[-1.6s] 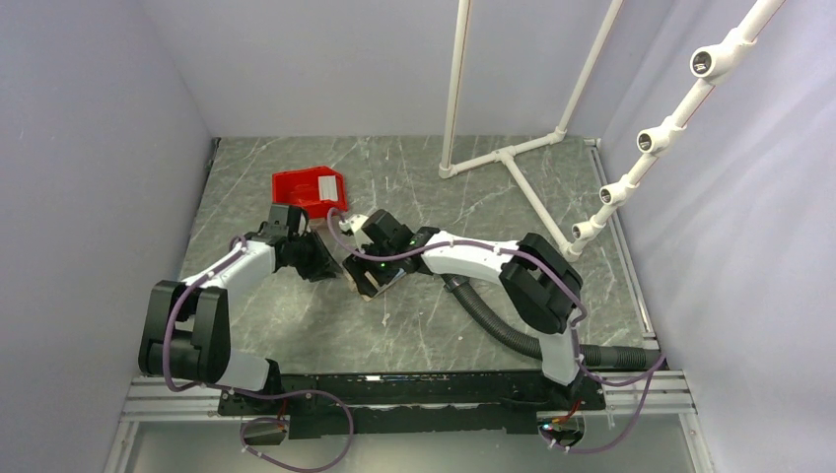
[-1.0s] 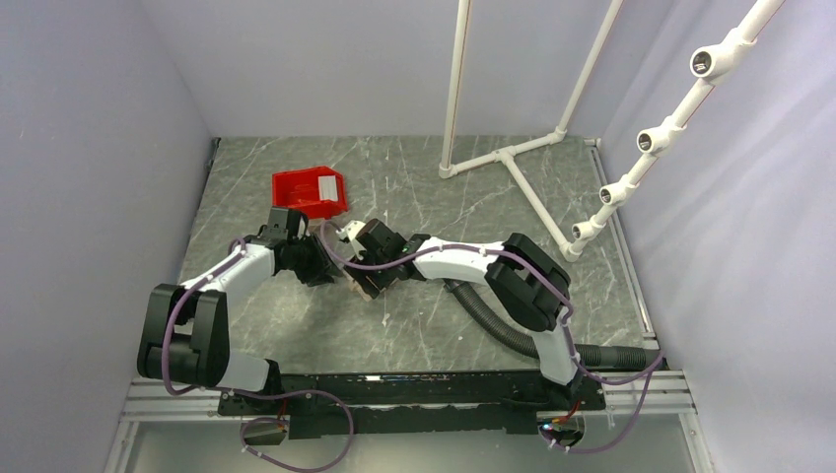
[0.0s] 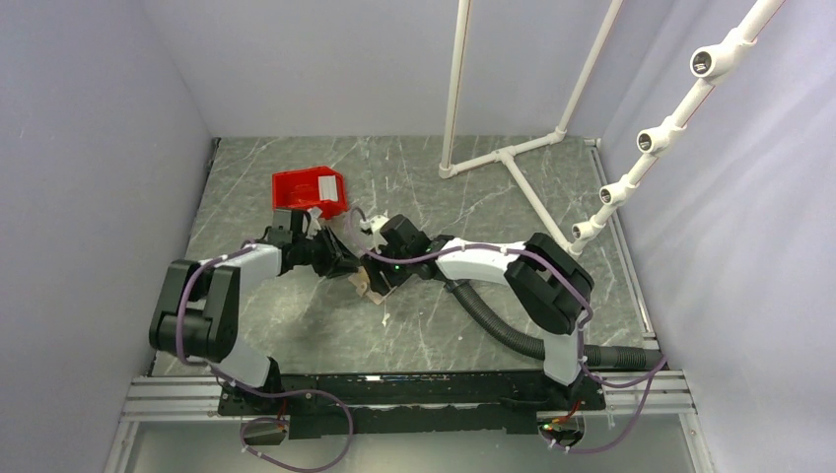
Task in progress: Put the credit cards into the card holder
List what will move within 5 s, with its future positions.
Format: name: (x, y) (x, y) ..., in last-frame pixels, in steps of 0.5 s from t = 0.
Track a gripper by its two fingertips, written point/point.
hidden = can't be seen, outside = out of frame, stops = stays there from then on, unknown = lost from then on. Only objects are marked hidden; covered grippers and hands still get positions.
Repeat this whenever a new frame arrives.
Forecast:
tan card holder with blue sleeves: (376, 280) (375, 279) (374, 275) (371, 271) (368, 272) (365, 270) stops
robot's left gripper: (357, 268)/(362, 263) (368, 293)/(368, 293) (364, 298)/(364, 298) (362, 299)/(362, 299) (362, 299)/(362, 299) (362, 299)/(362, 299) (360, 299)/(360, 299) (358, 298)/(358, 298) (338, 297)/(344, 293) (325, 290)/(335, 283) (337, 288)/(346, 280)
robot's right gripper: (373, 288)/(390, 274) (378, 283)/(394, 267) (374, 300)/(386, 279) (378, 288)/(390, 270) (377, 281)/(390, 265) (376, 275)/(389, 260) (375, 272)/(387, 260) (373, 266)/(386, 255) (370, 269)/(382, 258) (369, 271)/(381, 260) (363, 251)/(377, 243)

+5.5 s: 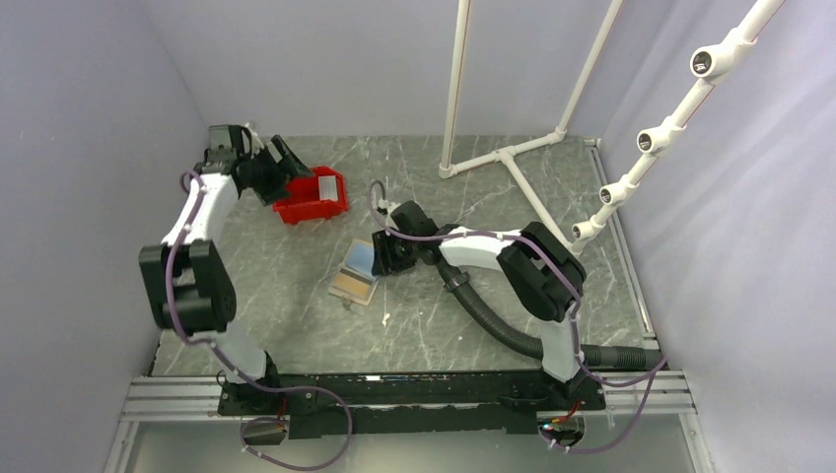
gold credit card with black stripe: hidden hidden hidden hidden hidden (327, 190) (328, 201) (356, 278) (355, 286) stops
robot's left gripper: (291, 194)/(313, 175) (313, 192)/(337, 179) (319, 194)/(341, 180) (328, 192)/(340, 183) (331, 187)/(336, 183) (323, 182)/(323, 182) (314, 170)/(314, 170) (351, 275)/(351, 275) (347, 282)/(347, 282) stops
robot's right gripper: (373, 273)/(384, 269) (380, 264)/(392, 261) (387, 259)/(399, 256) (390, 260)/(402, 257) (391, 260)/(403, 257) (391, 261)/(403, 259) (385, 264)/(396, 261) (380, 269)/(380, 269) stops

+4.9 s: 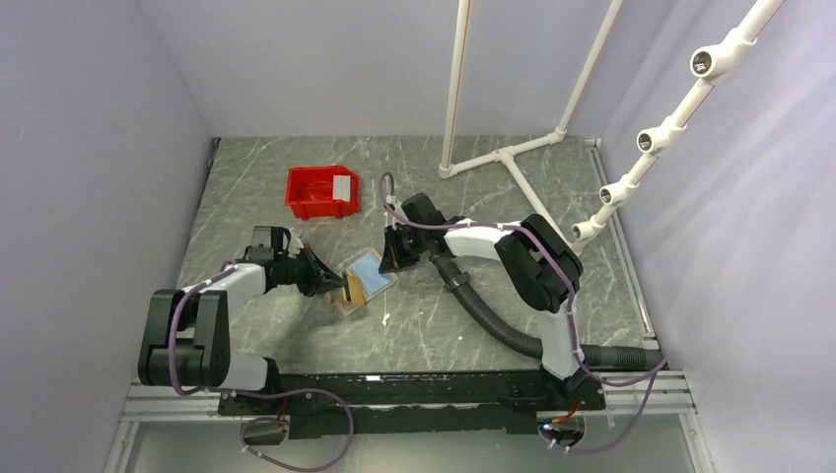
gold credit card with black stripe: (354, 287) (355, 286) (355, 284) (356, 280) (357, 277) (358, 278) (359, 278) (364, 275) (370, 272) (373, 275) (379, 272)
robot's left gripper: (346, 282)/(346, 282) (347, 280)/(347, 280) (347, 278)/(347, 278) (348, 274)/(348, 274) (348, 273)/(348, 273) (350, 275)/(350, 275) (350, 274)/(350, 274) (354, 273)/(354, 273) (364, 267)/(364, 267) (363, 278)/(367, 275) (374, 277)/(377, 273)

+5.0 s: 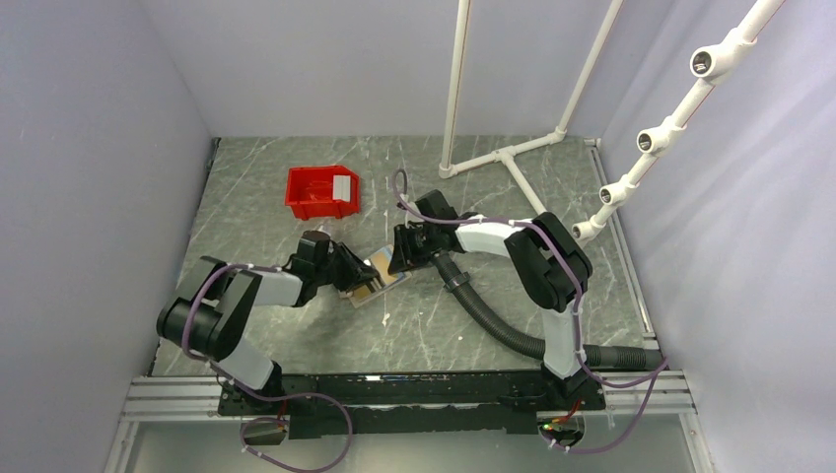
robot's left gripper: (374, 276)/(378, 273) (382, 276)/(386, 272) (389, 276)/(392, 272) (380, 281)/(388, 274) (382, 274)/(382, 274) (384, 275)/(384, 275) (384, 276)/(384, 276) (384, 276)/(384, 276) (383, 276)/(383, 276) (378, 277)/(381, 275) (343, 268)/(354, 257)
robot's right gripper: (389, 273)/(394, 272) (393, 273)/(404, 272) (397, 273)/(408, 270) (398, 272)/(409, 270) (398, 274)/(407, 272) (397, 274)/(407, 272) (396, 274)/(403, 273) (395, 275)/(404, 274) (397, 276)/(404, 276) (390, 274)/(396, 273) (371, 272)/(379, 271)

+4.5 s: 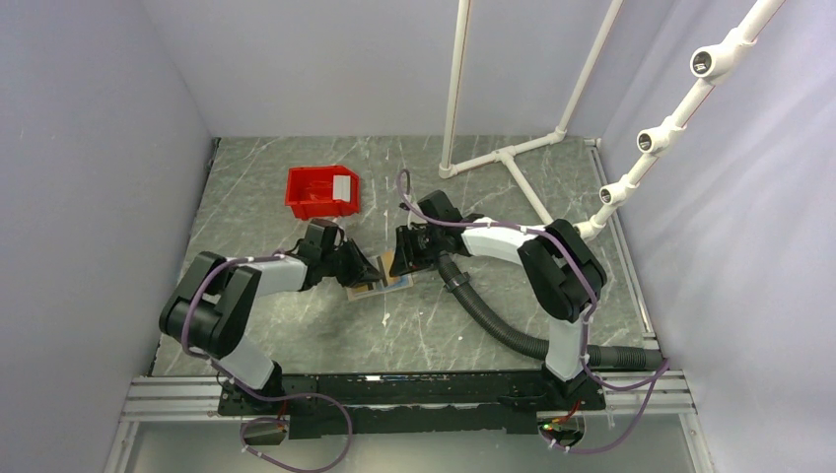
red plastic bin: (323, 191) (323, 191) (323, 191) (323, 191) (325, 193) (330, 191) (335, 191) (340, 191) stops
gold credit card with black stripe: hidden hidden hidden hidden hidden hidden (345, 183) (336, 180) (343, 187) (368, 203) (374, 213)
robot's left gripper: (379, 277)/(381, 275) (347, 269)/(358, 259) (314, 243)/(327, 228) (319, 180)/(336, 167) (335, 195)/(357, 180) (341, 194)/(353, 183) (345, 189)/(351, 184) (339, 184)/(339, 184) (348, 180)/(348, 180) (366, 203)/(366, 203) (369, 208)/(369, 207)
robot's right gripper: (391, 274)/(396, 273) (373, 271)/(380, 270) (373, 266)/(384, 265) (389, 256)/(401, 254) (394, 255)/(405, 254) (394, 254)/(405, 253) (394, 255)/(404, 254) (394, 255)/(404, 254) (384, 241)/(397, 244) (381, 216)/(386, 222) (381, 216)/(381, 216)

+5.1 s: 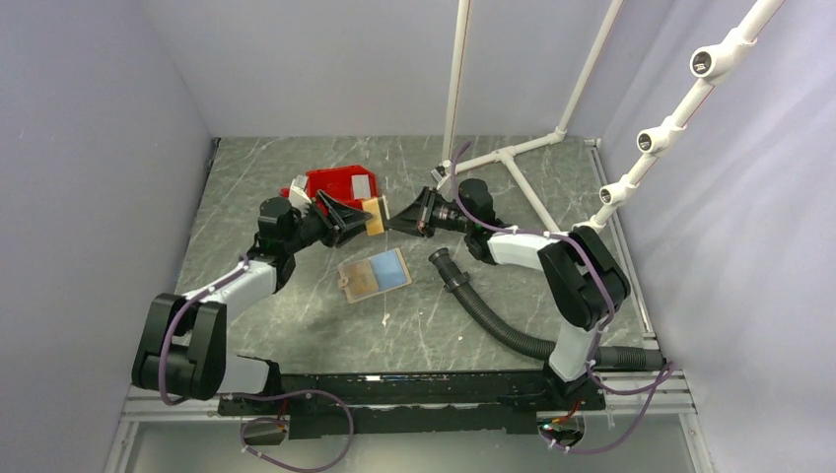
gold credit card with black stripe: (376, 216) (382, 244) (388, 272) (390, 278) (390, 276) (389, 280) (383, 281) (372, 272) (367, 272) (363, 275) (360, 277)
robot's left gripper: (365, 225)/(370, 214) (364, 270)/(364, 270) (356, 289)/(356, 289) (355, 289)/(355, 289) (355, 290)/(355, 290) (355, 290)/(355, 290) (355, 290)/(355, 290) (355, 290)/(355, 290) (356, 290)/(356, 290) (345, 283)/(350, 281) (339, 295)/(339, 295)
robot's right gripper: (386, 223)/(386, 223) (401, 268)/(401, 268) (401, 281)/(401, 281) (400, 278)/(400, 278) (400, 277)/(400, 277) (399, 281)/(399, 281) (394, 283)/(394, 283) (386, 273)/(386, 273) (381, 272)/(381, 272) (380, 273)/(384, 273) (378, 267)/(382, 266)

